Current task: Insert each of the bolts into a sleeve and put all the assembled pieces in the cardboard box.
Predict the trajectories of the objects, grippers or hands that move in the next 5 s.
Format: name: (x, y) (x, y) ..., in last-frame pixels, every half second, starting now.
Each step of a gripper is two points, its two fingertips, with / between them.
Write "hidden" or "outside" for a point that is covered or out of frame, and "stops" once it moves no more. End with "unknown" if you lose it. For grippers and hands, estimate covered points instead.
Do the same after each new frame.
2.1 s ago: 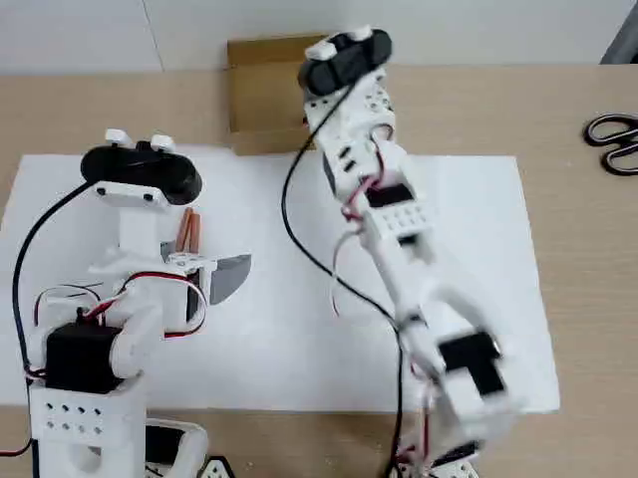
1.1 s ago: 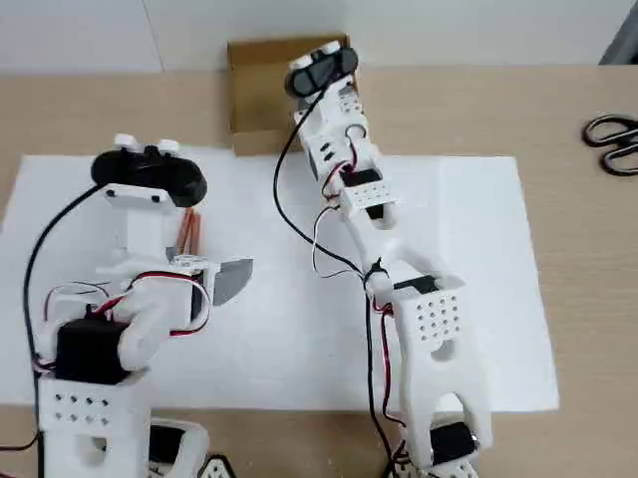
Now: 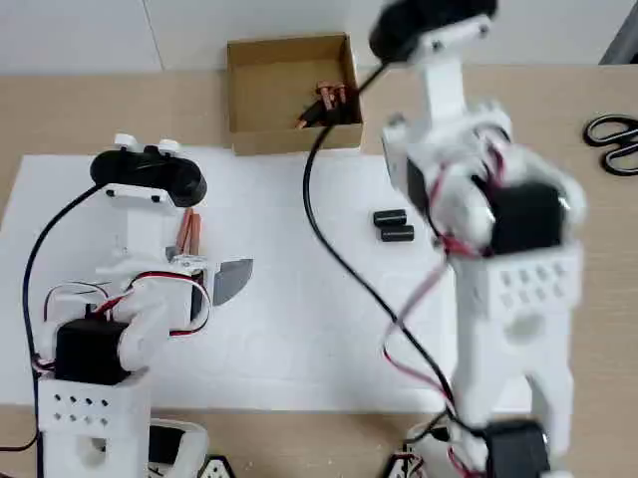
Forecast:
right gripper: (395, 119)/(433, 116) (429, 239)/(471, 225) (445, 257)/(485, 247) (447, 226)/(484, 222) (437, 192)/(469, 196) (399, 200)/(426, 211) (392, 216)/(415, 229) (394, 217)/(408, 239) (392, 219)/(401, 242) (391, 217)/(399, 239) (390, 218)/(397, 237)

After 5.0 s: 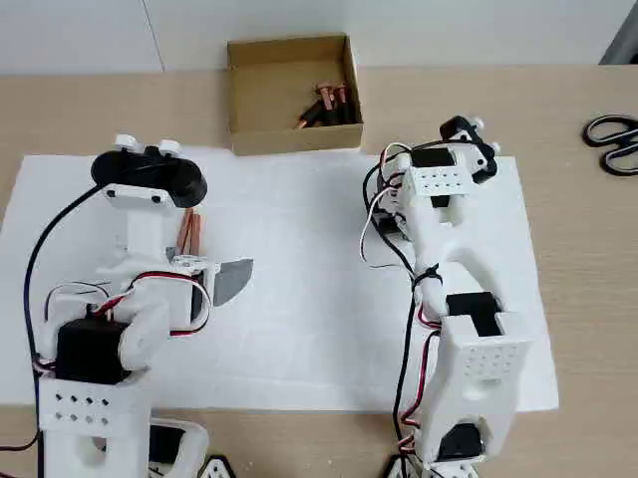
left gripper: (175, 247)/(252, 260) (175, 247)/(252, 260) (175, 247)/(252, 260) (175, 247)/(252, 260) (175, 247)/(252, 260) (175, 247)/(252, 260) (173, 246)/(249, 257) (162, 238)/(233, 245) (164, 245)/(221, 247) (171, 253)/(212, 253) (178, 251)/(204, 256)
right gripper: (390, 218)/(397, 237) (389, 219)/(397, 236) (389, 221)/(404, 225) (361, 214)/(376, 207) (336, 228)/(350, 218) (335, 230)/(349, 220) (343, 222)/(358, 212) (376, 190)/(392, 182) (385, 187)/(401, 179) stops

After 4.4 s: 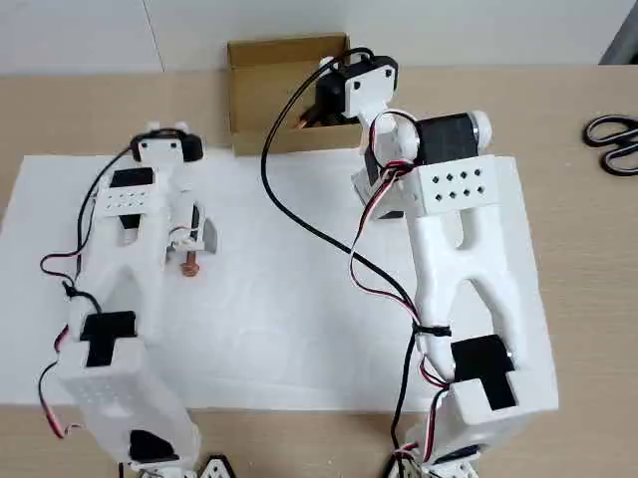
copper bolt: (192, 245) (201, 244) (209, 242) (228, 249) (239, 259) (239, 259) (239, 259) (239, 259) (239, 259) (241, 257) (236, 265)
left gripper: (169, 253)/(213, 252) (177, 251)/(205, 256) (184, 249)/(197, 259) (209, 246)/(212, 259) (213, 251)/(215, 265) (191, 219)/(221, 234) (186, 264)/(221, 252) (199, 278)/(227, 253) (216, 271)/(237, 254) (217, 269)/(235, 253) (221, 262)/(235, 254)
right gripper: (387, 190)/(403, 182) (387, 190)/(403, 182) (387, 190)/(403, 182) (387, 190)/(403, 182) (387, 190)/(403, 182) (408, 185)/(424, 178) stops

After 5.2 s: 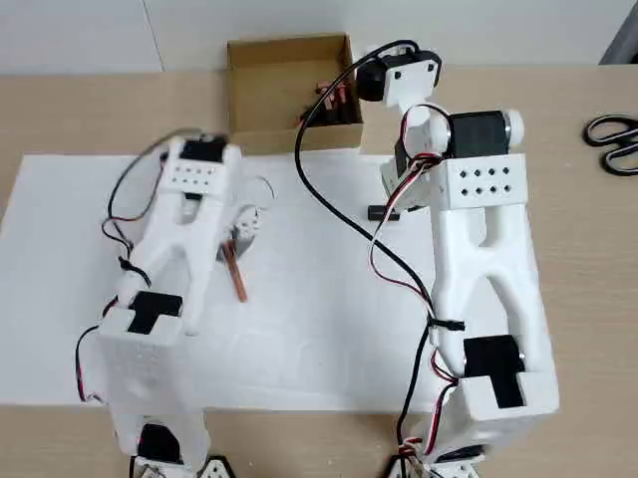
black sleeve: hidden (433, 150) hidden hidden hidden (325, 276) (320, 282) (319, 284) stops
copper bolt: (233, 269) (213, 222) (212, 202) (216, 188) (230, 182) (277, 203) (294, 222) (295, 237) (296, 252) (298, 266) (308, 276)
left gripper: (222, 259)/(235, 255) (206, 206)/(219, 205) (205, 188)/(221, 187) (209, 179)/(227, 176) (222, 176)/(244, 172) (271, 197)/(293, 194) (288, 216)/(310, 215) (288, 230)/(310, 231) (288, 245)/(310, 246) (290, 258)/(311, 262) (283, 262)/(309, 269)
right gripper: (411, 184)/(427, 176) (421, 165)/(442, 155) (396, 194)/(417, 184) (363, 236)/(382, 226) (332, 271)/(350, 261) (313, 282)/(333, 271) (307, 291)/(327, 279) stops

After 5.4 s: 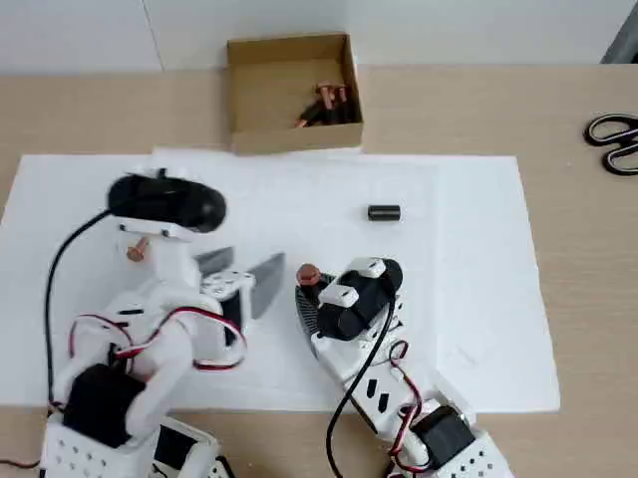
black sleeve: (313, 289) (352, 242) (354, 139) (305, 46) hidden hidden (293, 106) stops
copper bolt: (312, 285) (353, 235) (354, 131) (305, 39) hidden hidden (294, 103) stops
left gripper: (232, 248)/(283, 254) (184, 263)/(234, 272) (182, 267)/(232, 276) (183, 267)/(232, 276) (184, 269)/(233, 278) (184, 270)/(234, 279) (184, 269)/(234, 278) (184, 269)/(234, 278) (185, 270)/(235, 279) (170, 269)/(220, 275) (150, 269)/(199, 270)
right gripper: (301, 292)/(322, 281) (339, 244)/(362, 234) (340, 141)/(364, 133) (292, 57)/(311, 50) (286, 95)/(304, 88) (285, 95)/(311, 85) (338, 8)/(370, 0) (374, 92)/(412, 86) (389, 167)/(427, 161) (399, 221)/(438, 213) (403, 251)/(441, 239)

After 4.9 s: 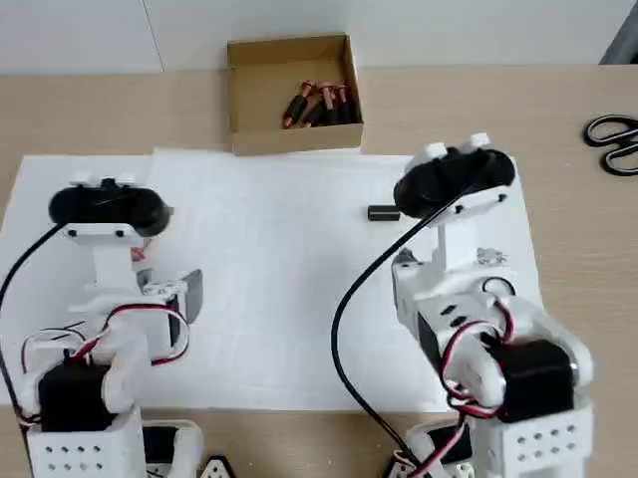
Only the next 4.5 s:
right gripper: (405, 253)/(445, 243) (395, 243)/(429, 221) (391, 207)/(414, 184) (382, 221)/(398, 196) (381, 224)/(392, 200) (381, 222)/(389, 203) (380, 217)/(390, 201) (377, 215)/(390, 203) (374, 214)/(390, 206) (376, 213)/(393, 207)

